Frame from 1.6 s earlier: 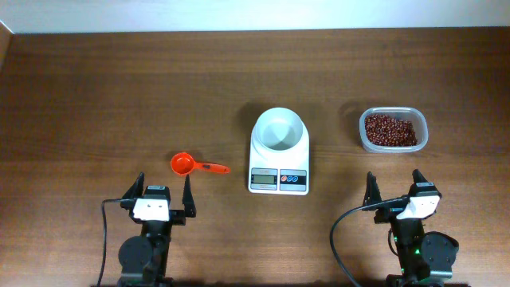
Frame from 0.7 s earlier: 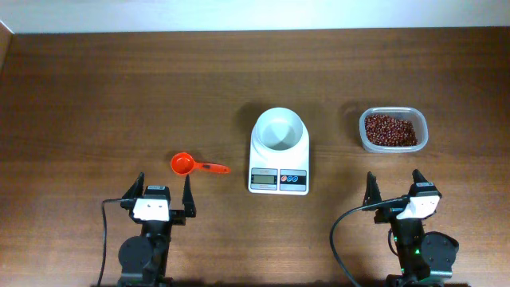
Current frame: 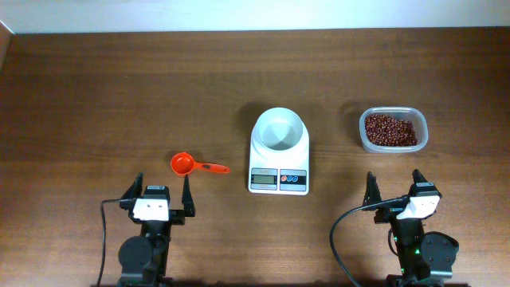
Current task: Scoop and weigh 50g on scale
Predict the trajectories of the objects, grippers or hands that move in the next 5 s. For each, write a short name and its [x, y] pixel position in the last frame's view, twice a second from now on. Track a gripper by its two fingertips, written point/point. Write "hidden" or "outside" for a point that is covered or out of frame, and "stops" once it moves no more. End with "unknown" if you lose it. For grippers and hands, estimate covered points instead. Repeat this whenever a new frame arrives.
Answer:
robot's left gripper: [143, 174]/[186, 176] [138, 174]/[182, 175] [148, 173]/[191, 177] [145, 175]/[189, 179] [142, 167]/[187, 170] [173, 153]/[212, 163] [179, 154]/[216, 165] [179, 154]/[216, 165] [179, 155]/[216, 165] [180, 155]/[216, 164] [159, 158]/[196, 149]

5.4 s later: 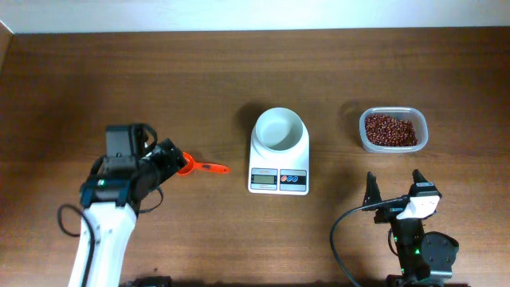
orange measuring scoop: [197, 165] [197, 165] [198, 165] [201, 156] [205, 149] [206, 150] [206, 152] [205, 157] [205, 167] [204, 177] [203, 183]
robot's left gripper: [156, 172]/[180, 153] [171, 171]/[185, 158] [179, 168]/[184, 163] [190, 163]/[190, 163] [194, 155]/[194, 155] [194, 155]/[194, 155] [195, 160]/[195, 160] [190, 161]/[190, 161] [173, 186]/[173, 186] [183, 193]/[183, 193] [168, 191]/[168, 191]
robot's right gripper: [371, 174]/[414, 171] [371, 174]/[414, 171] [371, 174]/[414, 171] [371, 174]/[413, 171] [371, 174]/[413, 171] [362, 175]/[379, 178] [346, 188]/[357, 185] [327, 170]/[334, 169] [246, 202]/[267, 193] [235, 193]/[248, 192] [233, 199]/[246, 197]

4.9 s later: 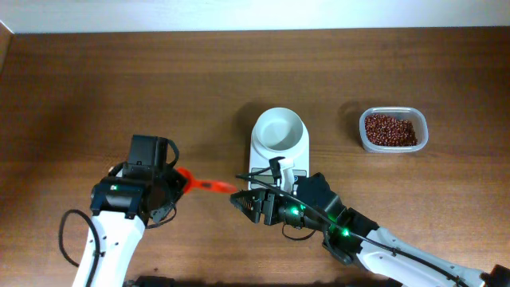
orange measuring scoop: [202, 183] [211, 184] [230, 189] [238, 192] [240, 193] [240, 193] [240, 193] [240, 193] [240, 193] [238, 193] [234, 193]
robot's left gripper: [174, 192]/[174, 192] [190, 195]/[190, 195] [213, 197]/[213, 197] [220, 200]/[220, 200] [220, 201]/[220, 201] [221, 199]/[221, 199] [221, 199]/[221, 199] [221, 199]/[221, 199] [221, 199]/[221, 199] [216, 200]/[216, 200] [211, 197]/[211, 197]

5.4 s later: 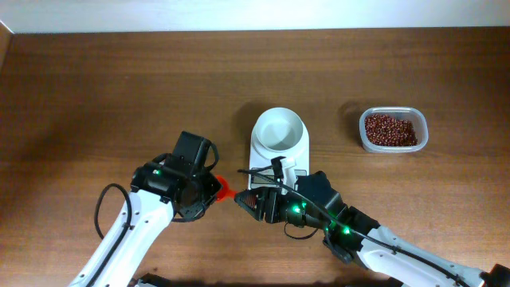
orange measuring scoop: [231, 193] [231, 194] [230, 196] [230, 197] [230, 198] [231, 197] [233, 196] [235, 195] [237, 196] [239, 197] [241, 199]
robot's left gripper: [211, 199]/[211, 199] [211, 202]/[211, 202] [210, 203]/[210, 203] [211, 204]/[211, 204] [211, 204]/[211, 204] [212, 202]/[212, 202] [212, 199]/[212, 199] [216, 200]/[216, 200] [212, 204]/[223, 195] [199, 213]/[230, 186] [198, 198]/[232, 175]
robot's right gripper: [237, 197]/[247, 196] [240, 197]/[245, 197] [241, 199]/[245, 199] [243, 199]/[243, 199] [242, 199]/[243, 199] [241, 199]/[244, 199] [240, 199]/[245, 199] [241, 200]/[243, 200] [241, 200]/[241, 200] [243, 201]/[243, 201] [247, 202]/[247, 202]

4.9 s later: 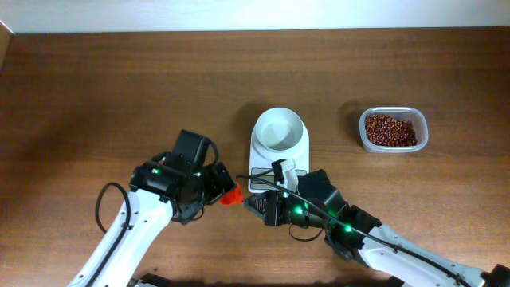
orange measuring scoop: [241, 199] [239, 203] [259, 192] [267, 191] [295, 175] [324, 162] [345, 152] [355, 143] stops
robot's left gripper: [199, 210]/[231, 185] [188, 177]/[226, 160] [172, 174]/[212, 156] [172, 173]/[211, 156] [220, 160]/[220, 160] [284, 179]/[284, 179] [285, 183]/[285, 183] [287, 178]/[287, 178] stops
robot's right gripper: [247, 202]/[247, 202] [247, 206]/[247, 206] [267, 196]/[267, 196] [277, 197]/[277, 197] [303, 186]/[304, 186] [334, 168]/[334, 168] [359, 158]/[359, 158] [361, 153]/[361, 153] stops

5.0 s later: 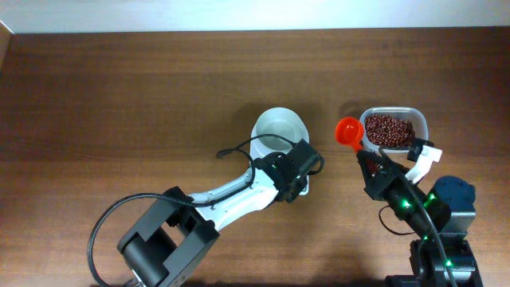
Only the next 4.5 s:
robot's left gripper: [287, 176]/[287, 176] [275, 177]/[279, 180] [224, 139]/[264, 161] [269, 169]/[269, 169] [286, 180]/[286, 180] stops

